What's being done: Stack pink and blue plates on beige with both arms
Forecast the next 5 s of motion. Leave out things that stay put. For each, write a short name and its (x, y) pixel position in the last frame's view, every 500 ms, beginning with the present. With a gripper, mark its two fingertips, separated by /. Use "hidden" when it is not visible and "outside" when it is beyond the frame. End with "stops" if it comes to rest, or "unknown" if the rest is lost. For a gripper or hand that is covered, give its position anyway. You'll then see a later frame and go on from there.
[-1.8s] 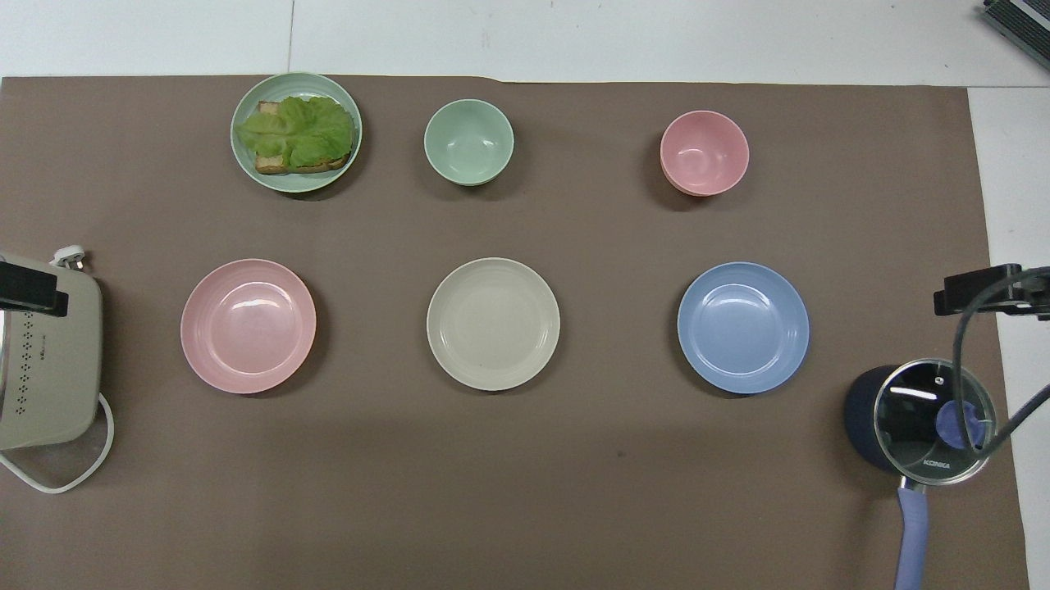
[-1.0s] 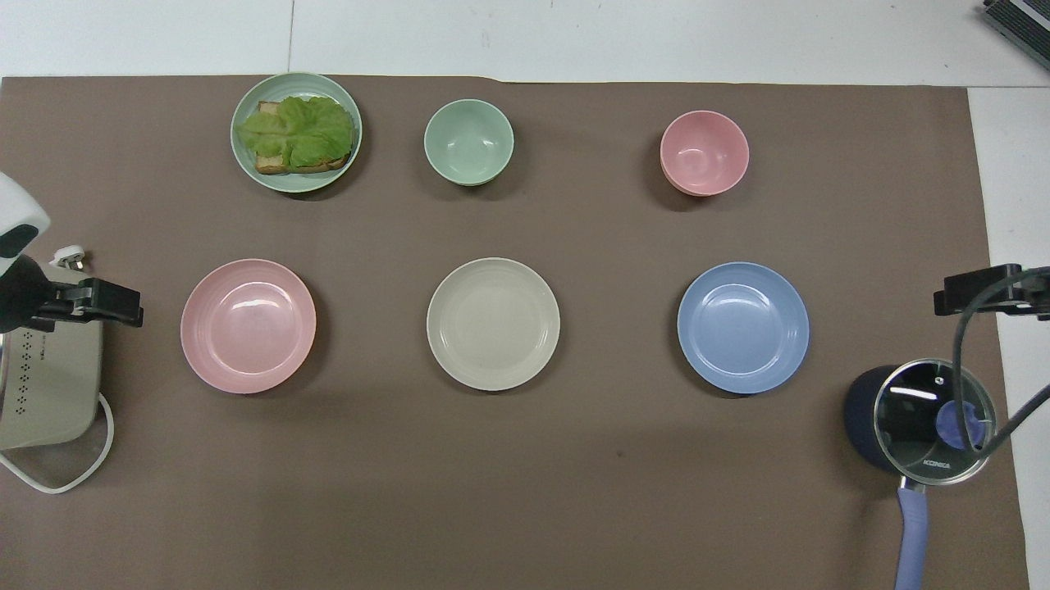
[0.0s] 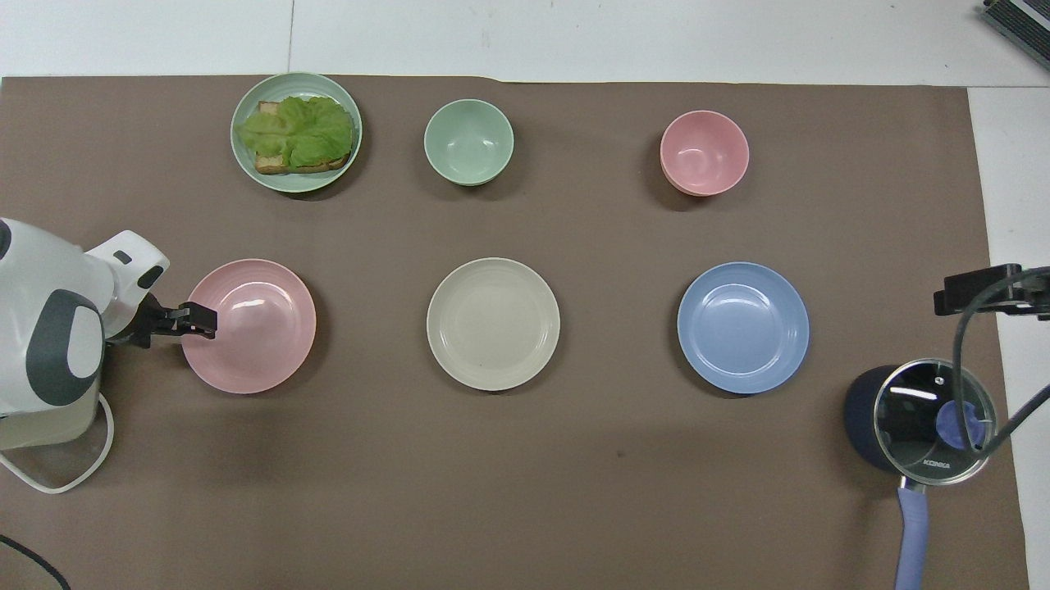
pink plate: (248, 326) (248, 326) (251, 330) (254, 311) (324, 288) (436, 298) (496, 311) (494, 318) stops
robot's left gripper: (206, 329)/(145, 339) (196, 336)/(159, 343) (181, 341)/(177, 342) (178, 328)/(174, 328) (237, 305)/(235, 306) (378, 303)/(375, 304) (434, 333)/(431, 334) (431, 331)/(428, 332) (448, 316)/(407, 329) (356, 261)/(295, 280) (200, 233)/(126, 250)

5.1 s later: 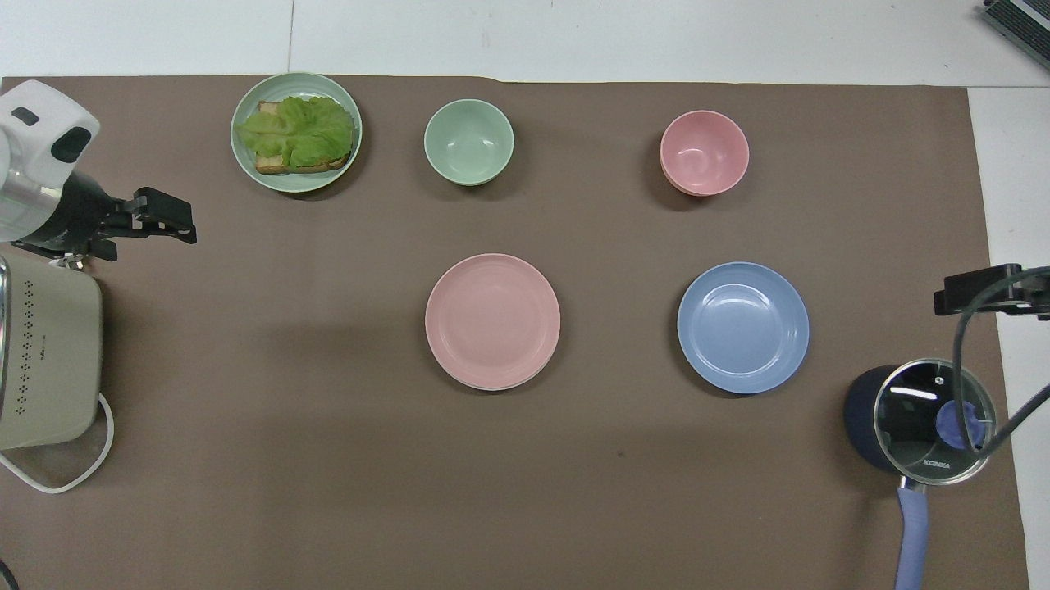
blue plate: (743, 328) (743, 328) (743, 328) (743, 328) (743, 328) (743, 328) (743, 328) (743, 328) (743, 326) (745, 314) (761, 286)
robot's left gripper: (187, 233)/(112, 249) (105, 264)/(18, 277) (88, 286)/outside (86, 289)/outside stops
robot's right gripper: (1040, 308)/(944, 303) (1040, 308)/(944, 303) (1039, 308)/(943, 303) (1032, 295)/(937, 297) (975, 286)/(890, 290) (879, 279)/(813, 282) (840, 277)/(782, 283) (829, 297)/(776, 307) (811, 306)/(782, 312) (803, 298)/(800, 298) (836, 271)/(834, 271)

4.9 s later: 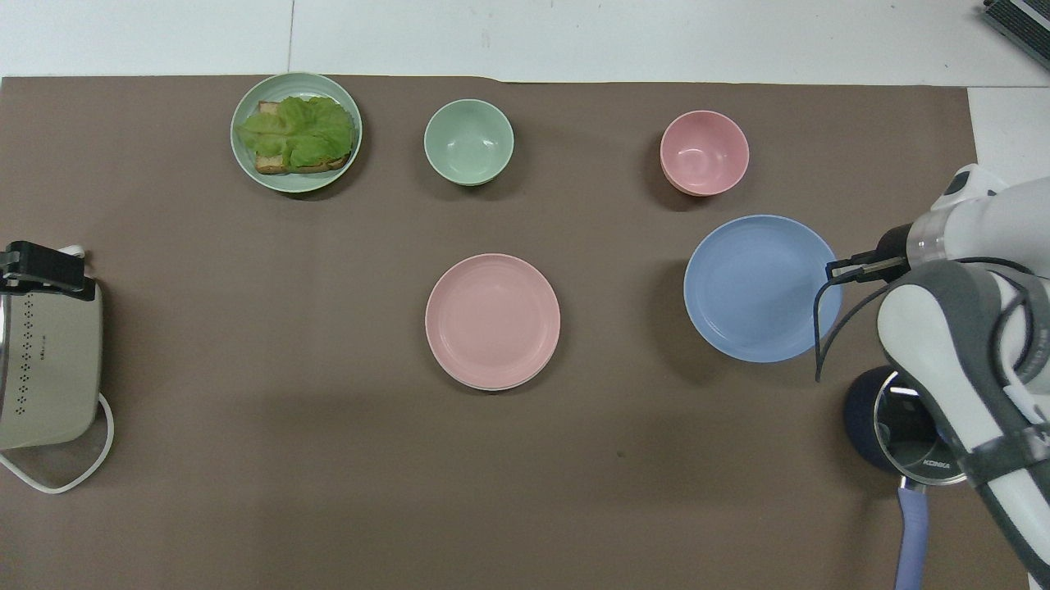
blue plate: (763, 288) (747, 269) (594, 275) (522, 288) (510, 300) (501, 311) (498, 319) stops
robot's right gripper: (833, 272)/(831, 273) (829, 259)/(826, 259) (676, 276)/(673, 276) (596, 286)/(593, 285) (579, 298)/(576, 298) (568, 305)/(565, 305) (565, 310)/(563, 310) (571, 310)/(555, 311) (616, 264)/(556, 264) (719, 227)/(652, 225) (823, 225)/(746, 218)

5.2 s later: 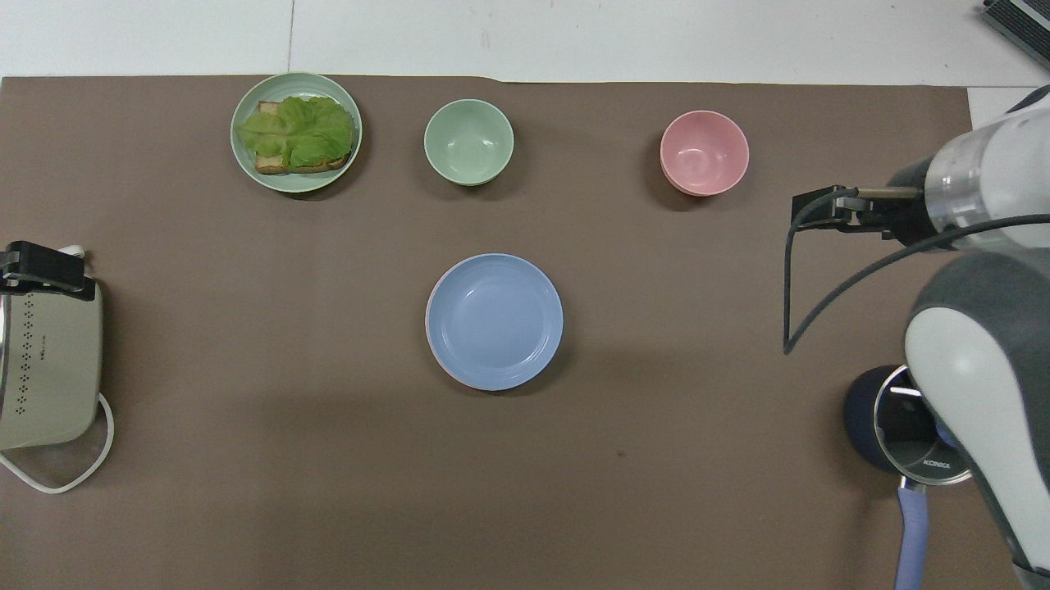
robot's right gripper: (882, 228)/(799, 220) (957, 255)/(865, 245) (1038, 284)/(941, 265) (1024, 288)/(929, 278) (1014, 291)/(921, 288) (999, 305)/(907, 301) (1014, 310)/(921, 303) (1034, 312)/(942, 304) outside/(963, 304) outside/(958, 303) outside/(969, 306)

